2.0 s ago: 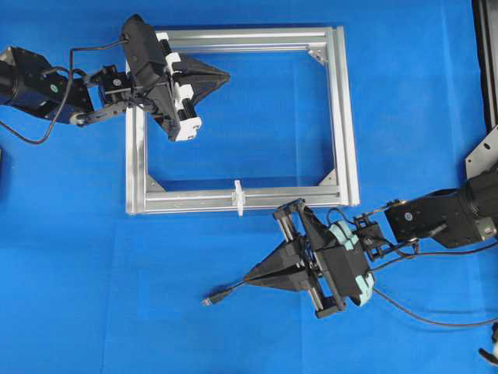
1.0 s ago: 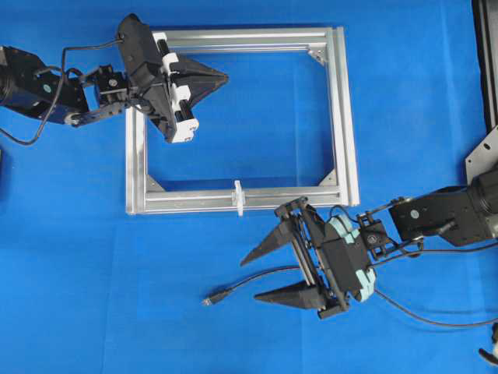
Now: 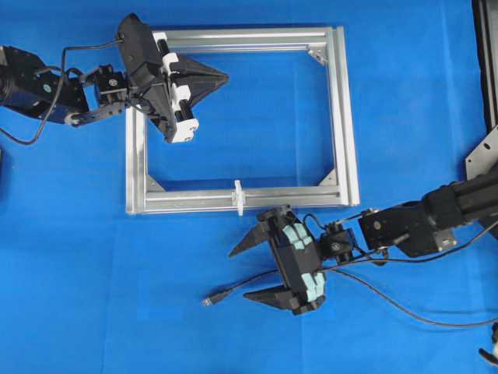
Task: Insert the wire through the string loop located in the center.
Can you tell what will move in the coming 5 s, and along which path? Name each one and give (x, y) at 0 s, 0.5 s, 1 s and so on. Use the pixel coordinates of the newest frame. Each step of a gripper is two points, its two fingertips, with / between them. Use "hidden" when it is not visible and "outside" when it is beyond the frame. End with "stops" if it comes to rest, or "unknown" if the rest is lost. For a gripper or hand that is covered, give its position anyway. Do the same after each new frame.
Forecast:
black wire with USB plug: (350, 291) (350, 291) (349, 286) (350, 287) (351, 286) (352, 286) (354, 285) (357, 284) (364, 281) (385, 267) (386, 263)
robot's right gripper: (245, 302)/(231, 255) (245, 296)/(235, 259) (240, 278)/(240, 277) (243, 279)/(242, 277) (249, 277)/(249, 275) (249, 277)/(249, 276) (249, 277)/(249, 276) (249, 278)/(249, 276) (271, 271)/(271, 269) (314, 257)/(314, 256) (314, 254)/(313, 253)

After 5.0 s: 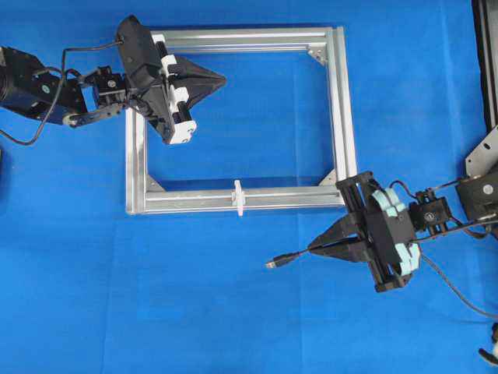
black wire with USB plug: (386, 263) (389, 225) (388, 216) (387, 215) (387, 215) (387, 215) (387, 215) (384, 217) (368, 225) (355, 229) (351, 230)
robot's right gripper: (313, 253)/(313, 252) (304, 198)/(304, 197) (301, 187)/(301, 186) (301, 188)/(301, 186) (301, 187)/(301, 186) (301, 187)/(301, 186) (301, 188)/(301, 186) (300, 188)/(300, 187) (274, 196)/(274, 195) (245, 198)/(245, 196) (241, 198)/(241, 197)

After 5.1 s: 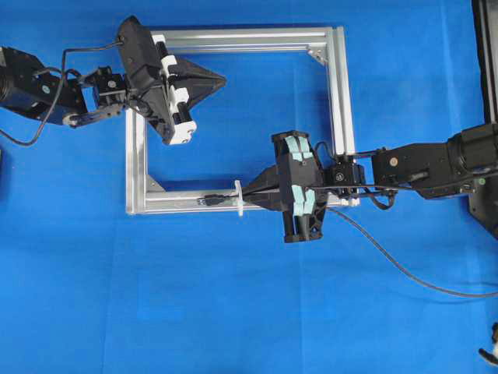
robot's left gripper: (224, 81)/(225, 84) (224, 84)/(225, 87) (225, 153)/(226, 157) (222, 179)/(222, 183) (222, 155)/(222, 208) (223, 162)/(223, 213) (220, 169)/(221, 218) (220, 169)/(221, 218) (220, 170)/(221, 218) (220, 170)/(221, 218) (221, 192)/(221, 200)

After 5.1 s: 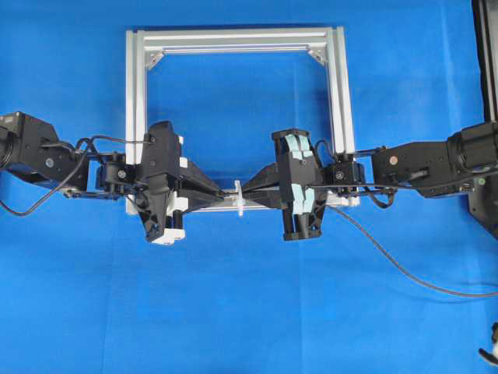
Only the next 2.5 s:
black wire with USB plug: (351, 229) (351, 229) (345, 229) (320, 233) (297, 237) (293, 237)
robot's left gripper: (221, 192)/(221, 199) (221, 191)/(222, 199) (221, 191)/(221, 199) (171, 185)/(171, 192) (120, 183)/(119, 191) (115, 184)/(114, 191)
robot's right gripper: (241, 197)/(241, 195) (241, 209)/(240, 185) (244, 228)/(241, 175) stops

